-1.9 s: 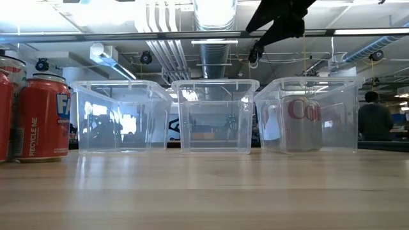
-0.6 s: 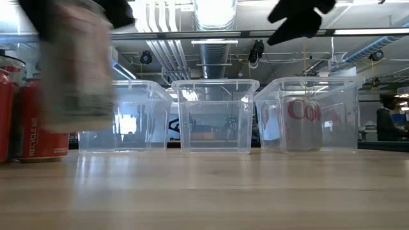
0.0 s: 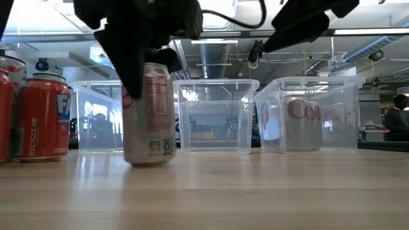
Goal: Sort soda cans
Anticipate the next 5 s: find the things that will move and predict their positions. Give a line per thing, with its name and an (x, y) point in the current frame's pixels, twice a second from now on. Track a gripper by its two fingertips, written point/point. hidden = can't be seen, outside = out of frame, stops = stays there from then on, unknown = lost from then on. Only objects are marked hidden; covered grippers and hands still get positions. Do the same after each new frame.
silver Diet Coke can: (148, 115) (153, 115) (162, 115) (174, 116) (192, 116) (205, 102) (247, 30) (300, 50) (319, 84) (319, 100) (318, 111)
robot's left gripper: (157, 106)/(138, 97) (155, 100)/(125, 86) (132, 81)/(110, 70) (155, 101)/(145, 95) (170, 98)/(164, 92) (160, 94)/(156, 88) (146, 72)/(147, 54) (165, 51)/(165, 27) (166, 47)/(166, 21) (165, 49)/(165, 23) (162, 51)/(161, 26)
robot's right gripper: (273, 27)/(265, 49) (237, 56)/(237, 67) (170, 44)/(185, 54) (168, 64)/(182, 74) (178, 91)/(191, 99) (182, 97)/(193, 104) (229, 8)/(234, 25) (296, 33)/(306, 34) (307, 72)/(321, 72) (303, 91)/(319, 90) (298, 99)/(318, 98)

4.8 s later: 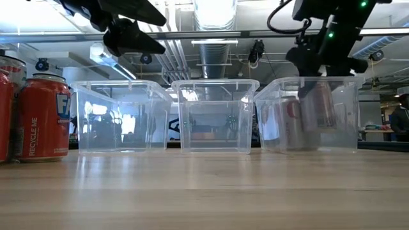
silver Diet Coke can: (318, 105) (319, 119) (321, 122) stops
slim white Celsius can: (8, 107) (8, 107) (8, 107) (8, 107) (8, 107) (8, 107) (8, 107) (6, 107) (28, 84) (57, 55) (85, 27)
red Fanta can: (42, 120) (42, 120) (42, 120) (42, 120) (42, 120) (42, 120) (42, 120) (42, 120) (48, 120) (55, 121) (63, 121)
robot's left gripper: (164, 49)/(163, 24) (160, 50)/(157, 25) (144, 42)/(135, 14) (73, 50)/(63, 35) (33, 56)/(3, 40) (16, 68)/outside (15, 80)/outside (10, 77)/outside (19, 48)/outside outside outside
robot's right gripper: (300, 96)/(319, 96) (297, 99)/(318, 99) (294, 93)/(314, 94) (263, 39)/(281, 45) (251, 44)/(268, 49) (236, 31)/(255, 40) (234, 30)/(252, 39) (235, 28)/(251, 37) (238, 25)/(251, 33) (239, 23)/(251, 31) (231, 36)/(245, 43)

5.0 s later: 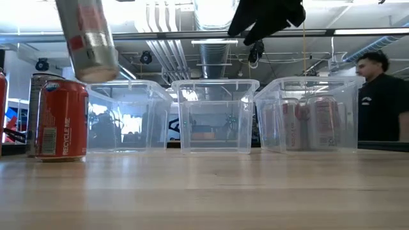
slim white Celsius can: (85, 27) (115, 68) (142, 102) (146, 102) (148, 102) (148, 102) (147, 102) (164, 30) (187, 61) (205, 112) (205, 121)
robot's left gripper: outside (136, 42)/(120, 26) (149, 65)/(134, 53) (148, 57)/(126, 39) (115, 33)/(100, 12) (93, 49)/(81, 27) (47, 43)/(26, 15) (58, 43)/(47, 25) (71, 39)/(61, 22) (76, 37)/(66, 22) (78, 38)/(70, 24)
robot's right gripper: (231, 36)/(245, 43) (232, 35)/(246, 43) (229, 19)/(242, 34) (198, 15)/(214, 32) (159, 7)/(164, 31) (138, 31)/(136, 52) (136, 59)/(135, 73) outside (196, 39)/(203, 42) (195, 95)/(205, 96) (195, 103)/(206, 104)

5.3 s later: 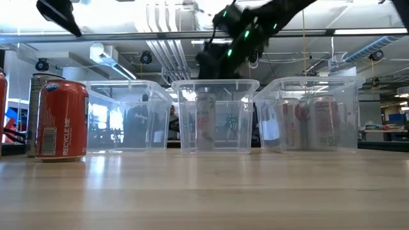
slim white Celsius can: hidden hidden hidden hidden hidden hidden hidden hidden (247, 17) (232, 78) (233, 116)
robot's left gripper: (81, 36)/(74, 22) outside outside (161, 5)/outside outside (187, 10)/outside (167, 7)/outside outside (97, 21)/outside (82, 30)/(80, 11) (78, 30)/(75, 9)
robot's right gripper: (195, 89)/(208, 91) outside outside outside outside outside outside outside outside (232, 57)/(232, 62) (230, 100)/(232, 101)

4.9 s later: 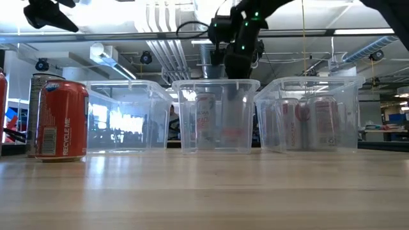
slim white Celsius can: (234, 115) (230, 119) stops
slim white Celsius can: (45, 115) (45, 115) (45, 115) (45, 115) (45, 115) (45, 115) (45, 115) (44, 112) (37, 94) (43, 48) (91, 39)
robot's left gripper: (78, 31)/(76, 10) (76, 31)/(72, 10) (72, 34)/(67, 13) (55, 50)/(48, 35) (50, 71)/(39, 64) (46, 83)/(40, 77) (52, 87)/(52, 81) (54, 94)/(58, 92) (50, 82)/(50, 79) (54, 36)/(49, 26) outside
robot's right gripper: (230, 96)/(231, 97) (228, 102)/(230, 103) (227, 91)/(231, 94) (223, 31)/(227, 41) (218, 12)/(219, 24) (213, 16)/(213, 28) (212, 15)/(213, 28) (212, 15)/(212, 27) (213, 13)/(212, 26) (213, 14)/(212, 24) (224, 24)/(223, 34)

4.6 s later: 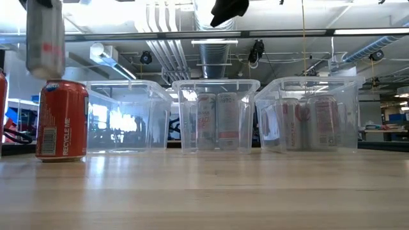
slim white Celsius can: (45, 37) (102, 39) (158, 41) (196, 61) (203, 97) (203, 115) (204, 119) stops
robot's left gripper: (56, 27)/(50, 15) outside (164, 3)/outside (198, 42)/(198, 36) (205, 80)/(208, 77) (206, 95)/(210, 93) (206, 102)/(211, 101) (199, 92)/(205, 89) (171, 42)/(171, 29) (81, 7)/outside (2, 47)/outside
robot's right gripper: (213, 14)/(213, 24) (226, 28)/(225, 37) (255, 25)/(254, 33) (280, 40)/(278, 45) (279, 39)/(277, 45) (275, 38)/(274, 46) (283, 46)/(279, 53) (284, 38)/(277, 49) (266, 32)/(261, 44) (248, 48)/(244, 48) (232, 30)/(235, 36)

